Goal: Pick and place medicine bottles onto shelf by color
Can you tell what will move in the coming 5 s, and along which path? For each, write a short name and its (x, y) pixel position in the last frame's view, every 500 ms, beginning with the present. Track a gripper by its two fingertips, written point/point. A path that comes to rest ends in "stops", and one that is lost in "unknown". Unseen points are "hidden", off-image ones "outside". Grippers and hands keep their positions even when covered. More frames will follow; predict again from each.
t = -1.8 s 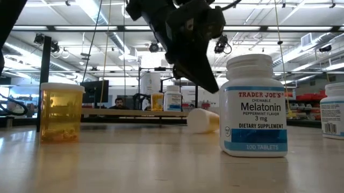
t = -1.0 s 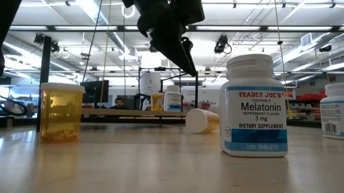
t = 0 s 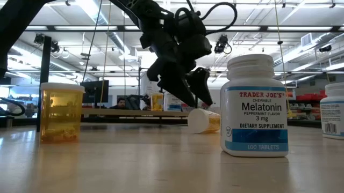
amber pill bottle with white cap: (205, 121) (208, 121) (226, 121) (226, 121) (224, 121) (224, 121) (224, 121) (224, 121) (224, 121) (224, 121) (216, 109)
robot's left gripper: (212, 104)/(194, 105) (217, 114)/(196, 118) (222, 118)/(204, 123) (217, 115)/(215, 115) (199, 104)/(214, 90) (214, 93)/(231, 89) (214, 112)/(228, 114) (217, 121)/(232, 123) (212, 124)/(224, 126) (214, 124)/(222, 126) (206, 114)/(214, 115)

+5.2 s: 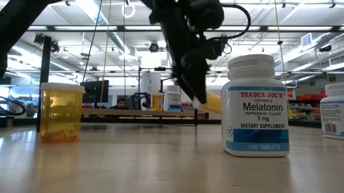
amber pill bottle with white cap: (210, 102) (166, 89) (153, 90) (144, 90) (141, 90) (136, 89) (125, 90) (116, 93) (122, 98) stops
robot's left gripper: (196, 101)/(202, 101) (151, 86)/(154, 85) (136, 84)/(139, 83) (133, 86)/(140, 84) (130, 86)/(143, 84) (130, 86)/(142, 83) (113, 83)/(124, 81) (106, 87)/(119, 84) (113, 93)/(126, 90) (116, 94)/(130, 90) (131, 72)/(143, 68)

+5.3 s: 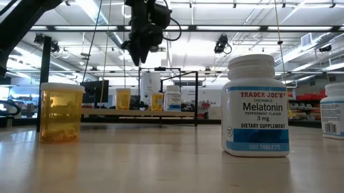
amber pill bottle with white cap: (123, 99) (123, 99) (123, 99) (123, 99) (123, 99) (124, 99) (127, 99) (129, 99) (131, 99) stops
robot's left gripper: (136, 66)/(142, 63) (138, 64)/(138, 63) (135, 56)/(135, 56) (133, 47)/(133, 47) (111, 61)/(111, 61) (110, 90)/(110, 90) (118, 102)/(118, 102) (125, 102)/(125, 102) (127, 102)/(127, 102) (122, 83)/(122, 83) (135, 47)/(139, 43)
robot's right gripper: outside outside outside outside outside outside outside outside outside outside (230, 3)/(228, 14)

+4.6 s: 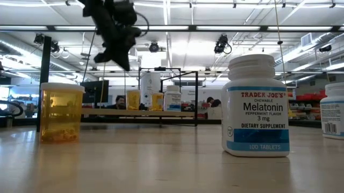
robot's left gripper: (129, 71)/(129, 70) (137, 38)/(143, 33) (140, 22)/(148, 15) (143, 18)/(152, 9) (146, 15)/(155, 5) (148, 14)/(156, 3) (148, 14)/(156, 3) (149, 12)/(158, 2) (149, 12)/(158, 2) (151, 10)/(159, 0) (152, 5)/outside
robot's right gripper: outside (229, 4)/(225, 16) (257, 60)/(245, 71) (271, 83)/(252, 89) (266, 97)/(252, 100) (252, 94)/(242, 97) (262, 108)/(252, 109) (260, 107)/(252, 109) (259, 107)/(253, 109) (225, 75)/(224, 81) (190, 46)/(194, 54)

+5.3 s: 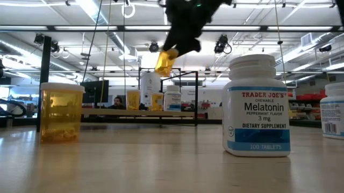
amber pill bottle with white cap: (166, 62) (147, 83) (147, 95) (146, 98) stops
robot's left gripper: outside outside outside outside outside outside outside (130, 19)/(138, 8) (142, 18)/(145, 3) (124, 26)/(119, 1) (89, 38)/outside
robot's right gripper: (164, 51)/(169, 59) (144, 74)/(151, 78) (145, 87)/(151, 88) (143, 88)/(149, 90) (143, 88)/(150, 90) (141, 87)/(149, 89) (142, 68)/(150, 72) (188, 34)/(194, 42) (225, 9)/(232, 18) outside/(243, 3) outside/(243, 0)

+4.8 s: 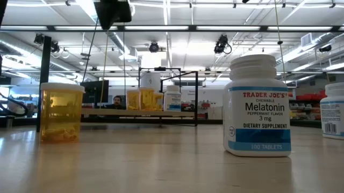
amber pill bottle with white cap: (61, 113) (61, 113) (61, 113) (61, 113) (61, 113) (61, 113) (61, 113) (62, 113) (75, 108) (110, 87) (111, 85)
robot's left gripper: (104, 30)/outside (83, 55)/(53, 21) (78, 74)/(45, 44) (91, 73)/(56, 45) (89, 103)/(52, 87) (75, 107)/(31, 92) (78, 109)/(41, 95) (77, 108)/(47, 96) (86, 105)/(67, 96) (122, 78)/(116, 66) (120, 73)/(117, 67)

